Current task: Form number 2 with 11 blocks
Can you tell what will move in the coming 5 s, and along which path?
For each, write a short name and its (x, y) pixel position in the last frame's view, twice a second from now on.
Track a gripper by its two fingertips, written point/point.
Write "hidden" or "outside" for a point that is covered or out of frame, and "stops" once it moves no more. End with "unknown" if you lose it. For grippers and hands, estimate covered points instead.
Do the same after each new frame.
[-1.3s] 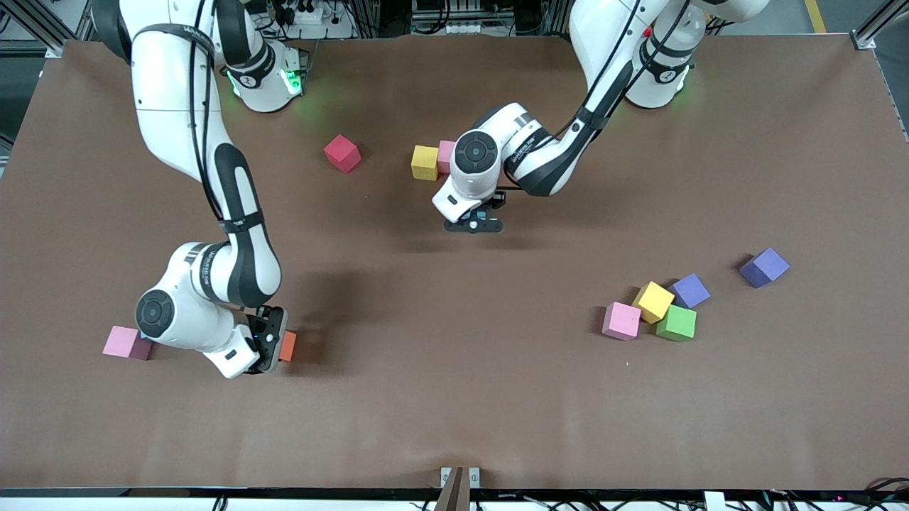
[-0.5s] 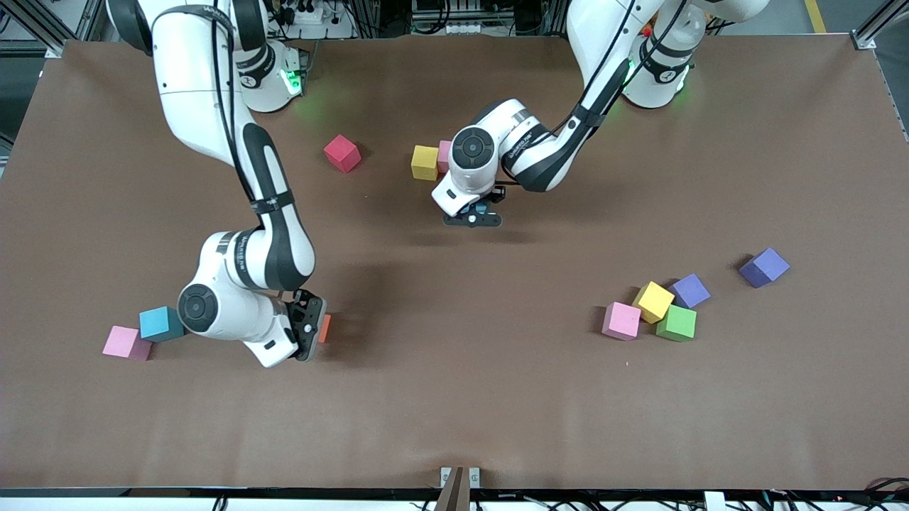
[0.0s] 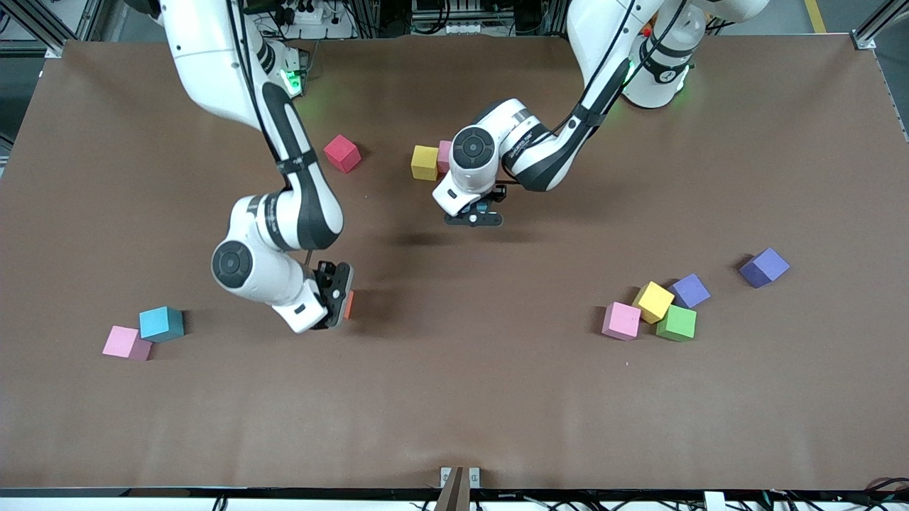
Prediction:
orange block: (339, 302) (361, 284) (382, 266) (404, 248) (419, 234) (429, 224) (439, 211) (444, 207) stops
robot's left gripper: (462, 201)/(486, 201) (454, 201)/(491, 201) (478, 212)/(518, 209) (538, 244)/(580, 242) (577, 285)/(621, 291) (610, 318)/(652, 326) (607, 327)/(648, 335) (604, 328)/(642, 336) (601, 323)/(636, 332) (606, 320)/(633, 327) (609, 322)/(632, 328)
robot's right gripper: (337, 314)/(343, 290) (351, 295)/(356, 270) (381, 271)/(387, 248) (405, 255)/(411, 233) (421, 240)/(426, 219) (429, 232)/(434, 210) (440, 220)/(444, 199) (443, 216)/(447, 195) (446, 213)/(450, 193) stops

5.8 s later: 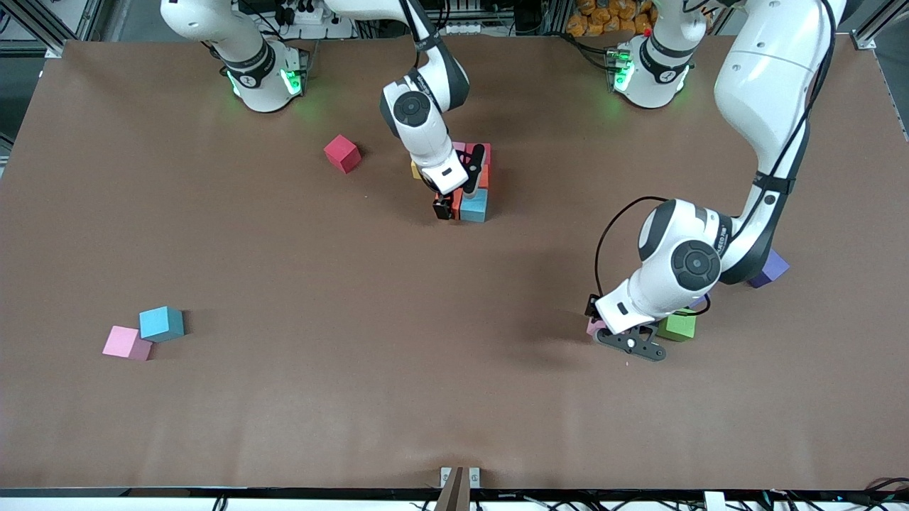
pink block: (605, 324) (604, 314) (595, 286) (568, 256) (521, 227) (467, 204) (443, 198) (432, 198) (426, 195) stops
robot's left gripper: (595, 321)/(619, 329) (595, 311)/(620, 320) (575, 275)/(600, 287) (565, 250)/(589, 263) (517, 215)/(537, 233) (455, 191)/(468, 211) (442, 185)/(446, 207) (428, 190)/(429, 210) (424, 185)/(423, 205) (420, 183)/(418, 202) (416, 181)/(414, 200)
robot's right gripper: (451, 216)/(460, 186) (454, 215)/(462, 185) (450, 213)/(459, 180) (405, 234)/(421, 200) (318, 284)/(341, 251) (230, 308)/(261, 278) (146, 312)/(184, 287) (143, 309)/(180, 290) (138, 315)/(176, 298) (135, 324)/(173, 307) (147, 327)/(184, 311)

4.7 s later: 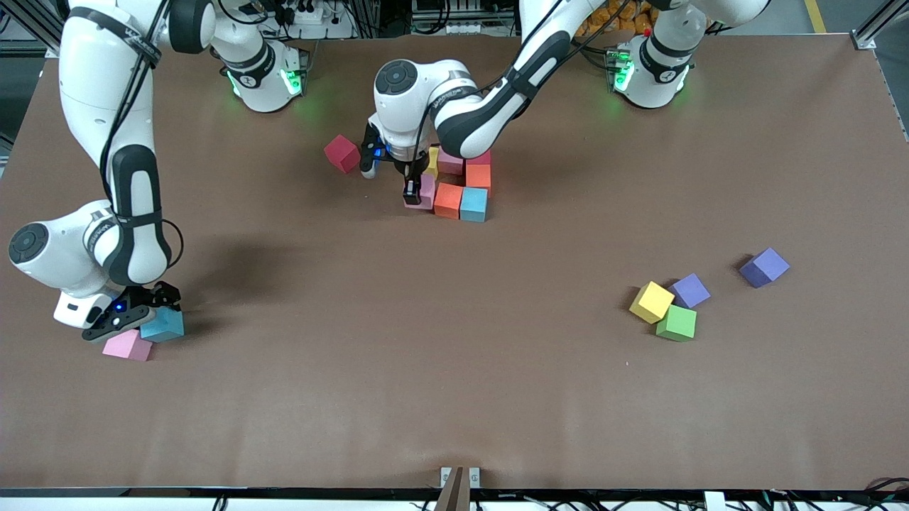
teal block: (162, 324) (166, 325) (172, 328) (205, 332) (253, 331) (296, 324) (317, 315) (333, 304) (338, 301) stops
robot's left gripper: (418, 182)/(416, 202) (416, 181)/(414, 201) (418, 182)/(416, 201) (418, 182)/(416, 201) (421, 185)/(418, 203) (422, 186)/(420, 205) (422, 184)/(421, 208) (420, 180)/(419, 210) (412, 178)/(411, 209) (418, 175)/(419, 208) (499, 206)/(517, 243)
robot's right gripper: (138, 325)/(176, 308) (152, 329)/(188, 313) (163, 332)/(186, 321) (193, 335)/(216, 324) (245, 336)/(267, 325) (288, 326)/(311, 318) (308, 318)/(331, 312) (325, 304)/(349, 300) stops

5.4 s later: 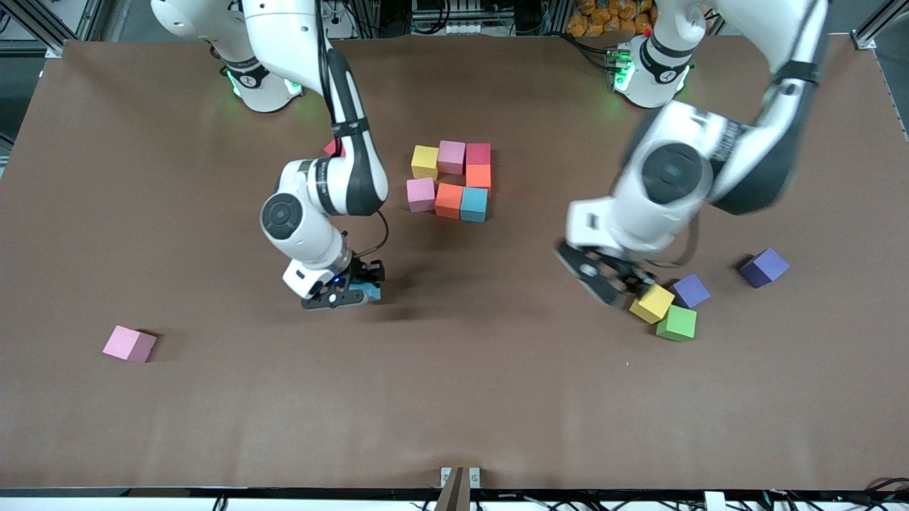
teal block: (364, 288) (388, 266) (410, 245) (413, 234) (412, 231) (413, 228) stops
robot's left gripper: (593, 256)/(627, 290) (607, 279)/(648, 301) (632, 300)/(674, 319) (659, 309)/(689, 343) (683, 308)/(686, 351) (694, 316)/(686, 357) (680, 315)/(673, 354) (659, 301)/(654, 339) (662, 289)/(649, 323) (661, 287)/(644, 318) (660, 284)/(642, 314)
robot's right gripper: (354, 286)/(378, 283) (385, 264)/(408, 263) (402, 244)/(425, 244) (403, 234)/(426, 233) (403, 231)/(425, 231) (403, 227)/(426, 228) (404, 225)/(427, 227) (406, 223)/(428, 225) (405, 222)/(428, 224) (398, 220)/(432, 224) (392, 224)/(426, 229)

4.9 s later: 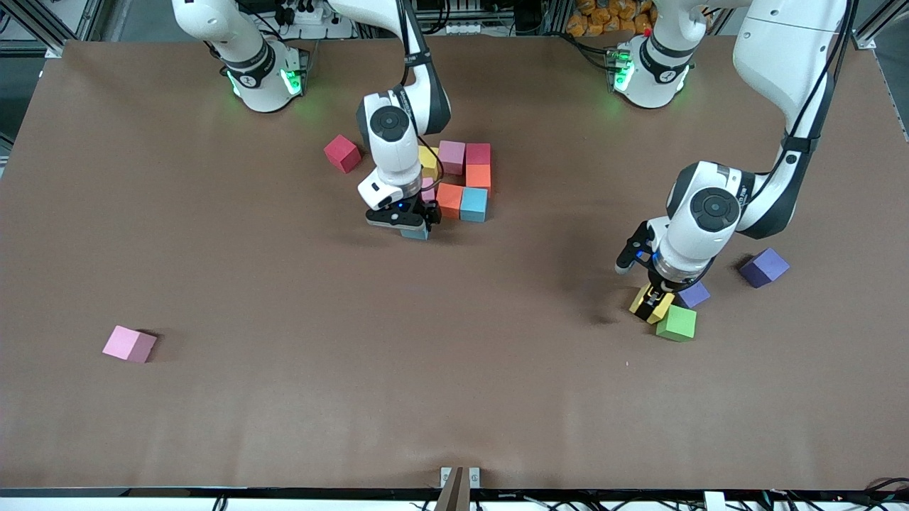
yellow block: (652, 302) (652, 302) (652, 302) (652, 302) (652, 302) (652, 302) (653, 303) (655, 304) (650, 309) (632, 314) (612, 310)
robot's left gripper: (661, 285)/(643, 315) (660, 282)/(642, 312) (657, 279)/(640, 308) (656, 278)/(639, 306) (655, 279)/(638, 307) (654, 280)/(637, 307) (654, 283)/(639, 307) (653, 289)/(643, 308) (646, 298)/(644, 318) (620, 305)/(627, 327) (599, 303)/(614, 324)
robot's right gripper: (394, 223)/(428, 227) (391, 226)/(426, 232) (357, 249)/(394, 254) (281, 295)/(318, 287) (221, 323)/(254, 300) (148, 331)/(174, 297) (111, 342)/(137, 307) (112, 351)/(136, 316) (112, 364)/(136, 328) stops

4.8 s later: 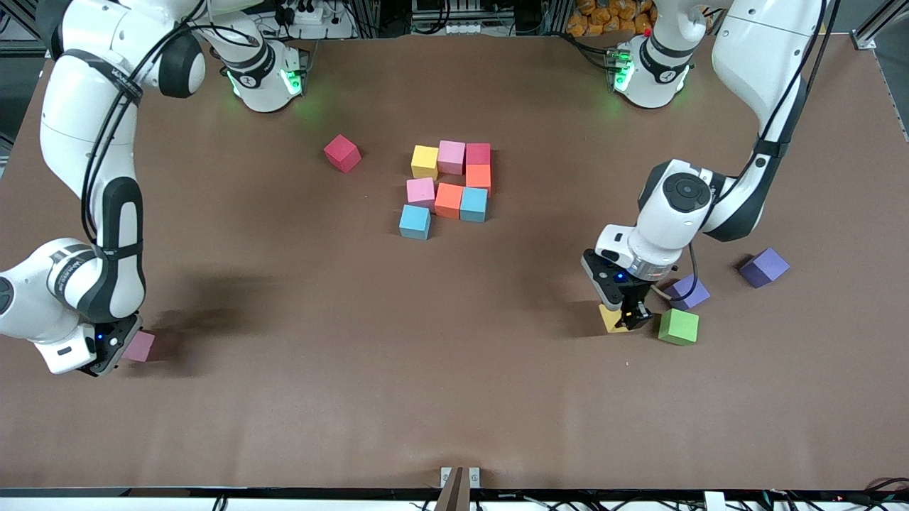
yellow block: (619, 314) (604, 307) (586, 299) (557, 282) (539, 272) (516, 268) (487, 271) hidden hidden hidden hidden
pink block: (132, 345) (139, 351) (150, 355) (179, 342) (202, 334) (224, 329) (242, 324) (255, 319) (268, 316) (287, 313) (278, 326)
robot's left gripper: (607, 305)/(619, 327) (587, 298)/(606, 316) (574, 297)/(597, 310) (549, 287)/(574, 291) (533, 282)/(555, 275) (517, 282)/(537, 270) (476, 279)/(501, 273) (452, 280)/(477, 280) (438, 254)/(462, 259) (427, 253)/(450, 258) (418, 260)/(442, 262)
robot's right gripper: (113, 364)/(136, 329) (121, 362)/(136, 338) (137, 365)/(152, 342) (166, 353)/(183, 332) (189, 342)/(206, 323) (211, 338)/(228, 320) (231, 332)/(249, 315) (241, 325)/(260, 310) (253, 322)/(273, 308) (276, 319)/(296, 303) (262, 335)/(284, 319)

